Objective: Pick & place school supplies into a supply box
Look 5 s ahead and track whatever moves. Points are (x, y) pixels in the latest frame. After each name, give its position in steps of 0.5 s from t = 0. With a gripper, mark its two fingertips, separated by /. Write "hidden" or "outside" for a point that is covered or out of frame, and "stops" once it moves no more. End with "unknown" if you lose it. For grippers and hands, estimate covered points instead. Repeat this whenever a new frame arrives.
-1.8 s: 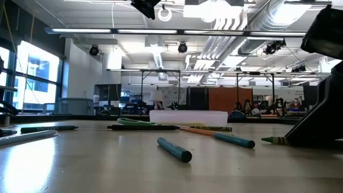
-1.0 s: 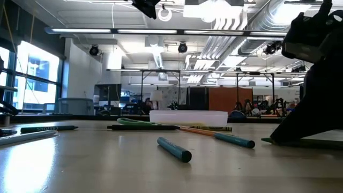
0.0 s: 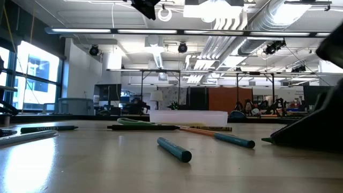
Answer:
robot's right gripper: (281, 172)/(281, 168) (287, 172)/(287, 171) (239, 102)/(240, 101) (197, 92)/(197, 92) (195, 106)/(195, 106) (188, 96)/(188, 95) (211, 105)/(212, 104) (218, 116)/(219, 115) (205, 146)/(206, 144) (199, 135)/(199, 135) (199, 76)/(199, 76)

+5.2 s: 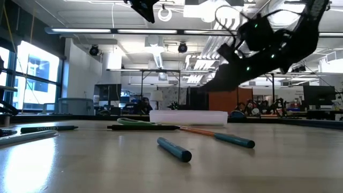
robot's left gripper: (150, 21)/(153, 22) (148, 23)/(151, 24) (140, 27)/(143, 29) (134, 35)/(137, 35) (128, 44)/(132, 44) (115, 58)/(120, 59) (113, 79)/(118, 78) (96, 110)/(100, 108) (72, 114)/(75, 113) (65, 114)/(67, 112) (63, 127)/(66, 127)
robot's right gripper: (198, 91)/(198, 91) (177, 111)/(178, 111) (168, 97)/(169, 96) (182, 76)/(183, 77) (192, 66)/(192, 66) (195, 68)/(196, 67) (193, 66)/(194, 65) (193, 66)/(193, 66) (194, 66)/(193, 66) (194, 66)/(193, 66) (196, 69)/(195, 69)

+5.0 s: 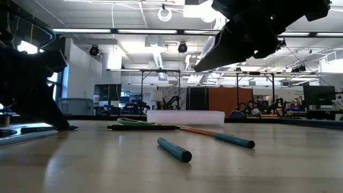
robot's left gripper: (63, 127)/(66, 127) (67, 129)/(70, 129) (63, 138)/(67, 139) (59, 139)/(62, 141) (68, 136)/(71, 138) (71, 134)/(72, 134) (89, 127)/(91, 127) (130, 108)/(131, 108) (178, 84)/(179, 83) (199, 105)/(201, 105) (197, 106)/(200, 106)
robot's right gripper: (196, 69)/(195, 69) (196, 71)/(196, 70) (197, 71)/(196, 70) (197, 70)/(196, 70) (199, 71)/(197, 71) (200, 71)/(198, 71) (199, 72)/(197, 71) (201, 73)/(199, 72) (202, 73)/(199, 73) (222, 98)/(219, 98) (220, 90)/(218, 91)

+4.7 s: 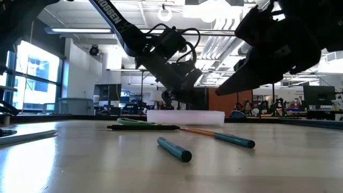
orange pencil: (204, 132) (204, 132) (204, 132) (204, 132) (204, 132) (204, 132) (215, 132) (225, 131) (230, 127) (225, 110) (212, 103)
robot's left gripper: (198, 106)/(201, 105) (196, 107)/(199, 106) (195, 109)/(197, 109) (192, 112)/(197, 111) (200, 88)/(208, 85) (199, 86)/(206, 84) (188, 78)/(195, 76) (183, 39)/(188, 30) (183, 13)/(186, 0) outside outside
robot's right gripper: (219, 91)/(217, 92) (219, 83)/(218, 85) (212, 96)/(212, 96) (210, 97)/(210, 98) (210, 107)/(211, 108) (196, 118)/(200, 117) (205, 139)/(209, 137) (233, 150)/(235, 147) (242, 149)/(242, 147) (228, 122)/(228, 122) (200, 96)/(200, 96)

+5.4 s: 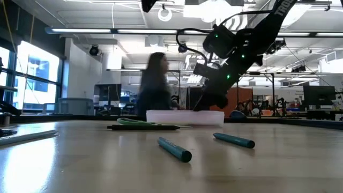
teal crayon: (235, 140) (235, 140) (235, 140) (235, 140) (235, 140) (242, 139) (251, 138) (255, 138) (257, 138) hidden hidden
robot's left gripper: outside (176, 1)/outside (176, 2)/outside (175, 4)/outside (175, 3)/outside (175, 4)/outside (175, 5)/outside stops
robot's right gripper: (194, 110)/(194, 110) (190, 100)/(191, 97) (210, 84)/(212, 86) (215, 112)/(218, 114) (215, 115)/(219, 116) (215, 126)/(220, 126) (225, 145)/(226, 143) (238, 163)/(238, 160) (249, 165)/(248, 163) (237, 150)/(237, 150) (189, 81)/(189, 80)

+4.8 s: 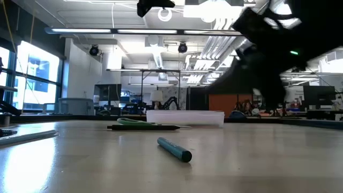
black pen: (144, 128) (144, 128) (144, 128) (144, 128) (144, 128) (144, 128) (144, 128) (144, 128) (145, 123) (149, 112) (152, 100)
robot's right gripper: (206, 94)/(206, 93) (187, 103)/(187, 103) (188, 109)/(189, 107) (195, 116)/(196, 114) (194, 115)/(194, 114) (189, 110)/(189, 109) (182, 104)/(184, 102) (176, 95)/(177, 95) (152, 104)/(151, 103) (148, 145)/(148, 143) (147, 136)/(147, 135)

